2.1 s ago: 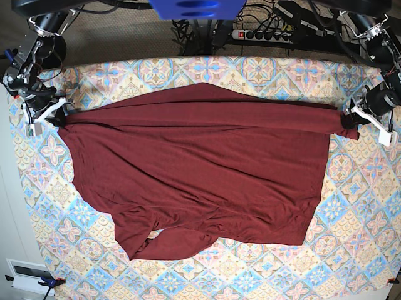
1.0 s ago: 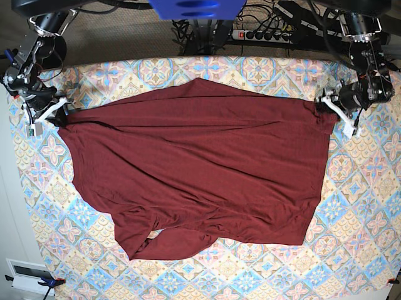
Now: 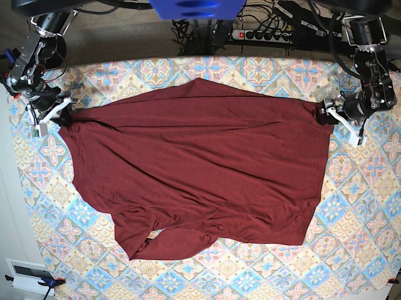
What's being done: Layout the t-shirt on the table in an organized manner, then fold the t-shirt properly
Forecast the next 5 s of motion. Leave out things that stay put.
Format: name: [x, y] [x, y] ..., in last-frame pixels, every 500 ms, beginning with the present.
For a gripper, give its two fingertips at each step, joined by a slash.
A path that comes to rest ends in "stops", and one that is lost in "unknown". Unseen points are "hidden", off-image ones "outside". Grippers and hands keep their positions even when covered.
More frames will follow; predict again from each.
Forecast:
dark red t-shirt: [195, 168] [195, 168] [199, 157] [200, 152] [199, 154] [198, 156] [198, 156] [198, 156] [198, 157] [198, 164] [197, 173]
robot's left gripper: [327, 115]/[311, 115] [319, 110]/[318, 110] [336, 85]/[334, 84] [349, 94]/[348, 93] [340, 105]/[338, 105] [339, 105]/[338, 105] [339, 105]/[338, 105] [339, 105]/[338, 105] [339, 106]/[338, 106] [355, 116]/[353, 116] [353, 131]/[352, 132]
robot's right gripper: [70, 121]/[70, 121] [70, 121]/[70, 121] [71, 108]/[71, 108] [69, 115]/[69, 115] [69, 114]/[69, 114] [76, 99]/[65, 102] [114, 85]/[104, 95] [121, 92]/[112, 103] [118, 99]/[117, 100] [117, 112]/[116, 113] [109, 135]/[108, 136]

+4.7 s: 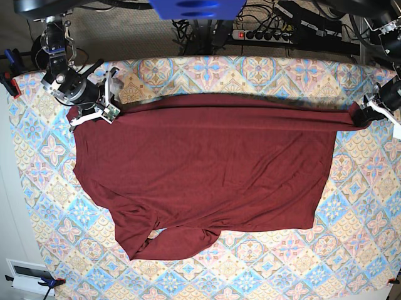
dark red t-shirt: [197, 169] [197, 177] [196, 181] stops
robot's left gripper: [357, 123]/[356, 124] [354, 137]/[353, 138] [340, 148]/[339, 149] [336, 145]/[330, 146] [354, 129]/[344, 133] [354, 129]/[344, 133] [354, 130]/[343, 133] [353, 127]/[342, 130] stops
robot's right gripper: [113, 114]/[112, 115] [107, 143]/[106, 144] [115, 143]/[114, 143] [114, 135]/[110, 141] [97, 125]/[91, 131] [92, 125]/[92, 125] [83, 129]/[83, 130] [83, 133]/[82, 133] [86, 128]/[84, 131] [83, 132]/[83, 132] [76, 150]/[75, 150]

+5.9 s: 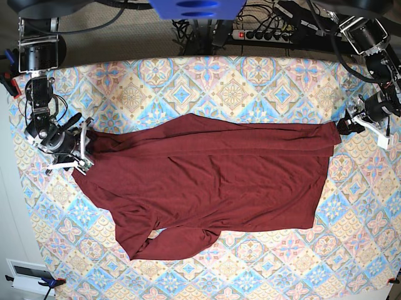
robot's left gripper: [349, 128]/[339, 132] [344, 122]/[334, 126] [322, 125]/[312, 129] [324, 121]/[316, 127] [324, 126]/[317, 134] [314, 141]/[309, 149] [310, 142]/[309, 143] [314, 141]/[313, 142] stops
robot's right gripper: [87, 155]/[81, 162] [87, 137]/[80, 144] [90, 137]/[83, 144] [90, 138]/[83, 145] [94, 139]/[87, 147] [93, 135]/[87, 143] [65, 131]/[56, 134] [72, 141]/[63, 141] [80, 128]/[72, 127] [85, 140]/[78, 138] [87, 136]/[81, 133]

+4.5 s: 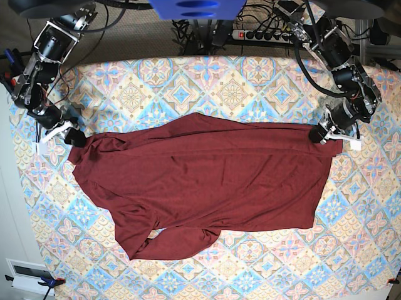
dark red t-shirt: [195, 181] [195, 181] [195, 181] [200, 171] [204, 160] [209, 150] [207, 131] stops
robot's left gripper: [313, 141]/[313, 142] [313, 141]/[313, 142] [313, 141]/[313, 142] [318, 137]/[317, 138] [325, 124]/[324, 125] [328, 102]/[327, 103] [330, 83]/[329, 84] [330, 81]/[330, 82] [334, 79]/[331, 84] [361, 89]/[357, 95] [357, 162]/[350, 167]
robot's right gripper: [85, 140]/[78, 138] [87, 136]/[81, 133] [89, 147]/[84, 146] [90, 141]/[89, 141] [80, 120]/[79, 120] [78, 100]/[78, 99] [68, 89]/[67, 89] [68, 87]/[68, 86] [69, 88]/[64, 86] [61, 96]/[56, 95] [68, 122]/[62, 123]

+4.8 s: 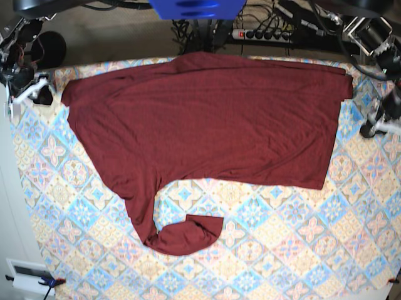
robot's left gripper: [369, 130]/[363, 135] [341, 188]/[332, 192] [325, 185]/[316, 188] [324, 182]/[315, 186] [317, 180]/[312, 182] [317, 182]/[316, 182] [338, 181]/[337, 181] [336, 176]/[335, 176] stops
robot's right gripper: [54, 99]/[48, 98] [80, 143]/[73, 145] [76, 143]/[69, 146] [74, 151]/[67, 154] [74, 151]/[67, 154] [86, 151]/[79, 154] [110, 167]/[103, 170] [127, 172]/[116, 177] [113, 172]/[103, 176] [108, 168]/[105, 170] [97, 172]/[96, 172]

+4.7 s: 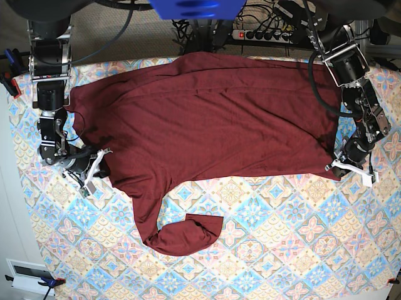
dark red t-shirt: [206, 128] [205, 126] [203, 124] [200, 119] [197, 114] [194, 110] stops
robot's left gripper: [336, 176]/[335, 176] [336, 179]/[335, 179] [348, 168]/[347, 168] [354, 160]/[353, 161] [356, 146]/[356, 147] [354, 124]/[353, 124] [346, 116]/[345, 116] [352, 120]/[344, 121] [361, 129]/[353, 132] stops
robot's right gripper: [109, 167]/[108, 167] [92, 170]/[92, 170] [84, 163]/[84, 163] [76, 147]/[76, 147] [72, 125]/[72, 125] [73, 119]/[72, 119] [86, 106]/[85, 106] [73, 104]/[68, 109] [94, 150]/[87, 157] [119, 171]/[107, 180] [141, 175]/[129, 181]

